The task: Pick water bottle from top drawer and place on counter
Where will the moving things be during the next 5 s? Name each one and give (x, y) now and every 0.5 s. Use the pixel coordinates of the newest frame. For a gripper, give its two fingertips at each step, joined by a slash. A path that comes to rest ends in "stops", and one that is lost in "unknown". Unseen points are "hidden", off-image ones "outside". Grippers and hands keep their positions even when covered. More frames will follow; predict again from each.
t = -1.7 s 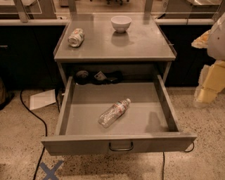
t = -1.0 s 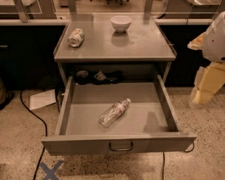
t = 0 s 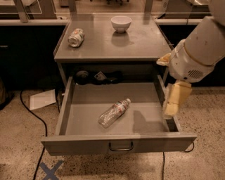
robot gripper with yellow fingers: (157, 63)/(167, 117) (151, 66)/(160, 119) (145, 67)/(154, 117) (138, 67)/(147, 112) (131, 66)/(140, 108) (127, 69)/(136, 108) (120, 75)/(130, 113) (109, 84)/(119, 122) (103, 90)/(114, 128) (103, 93)/(114, 131) (108, 94)/(118, 130)

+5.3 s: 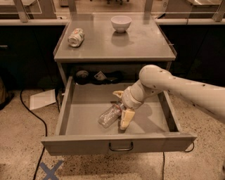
clear plastic water bottle: (114, 113) (114, 113) (114, 113) (114, 113) (114, 113) (114, 112) (114, 111) (114, 110) (114, 107) (115, 90) (116, 73)
robot gripper with yellow fingers: (113, 93)/(123, 129) (103, 91)/(115, 126) (101, 91)/(114, 126) (101, 92)/(113, 126) (101, 93)/(113, 127) (102, 97)/(112, 127) (103, 104)/(108, 121) (102, 106)/(106, 119) (102, 103)/(106, 115) (103, 86)/(107, 99) (103, 68)/(109, 82)

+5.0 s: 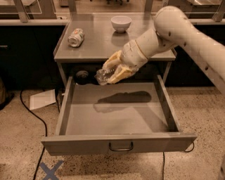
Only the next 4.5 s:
clear plastic water bottle: (116, 73) (113, 56) (110, 44) (110, 44) (110, 45) (111, 46) (111, 49) stops
robot gripper with yellow fingers: (103, 68)/(109, 82) (100, 51)/(107, 65) (97, 38)/(105, 53) (98, 39)/(105, 53) (98, 40)/(104, 53) (99, 41)/(104, 54) (98, 45)/(103, 57) stops

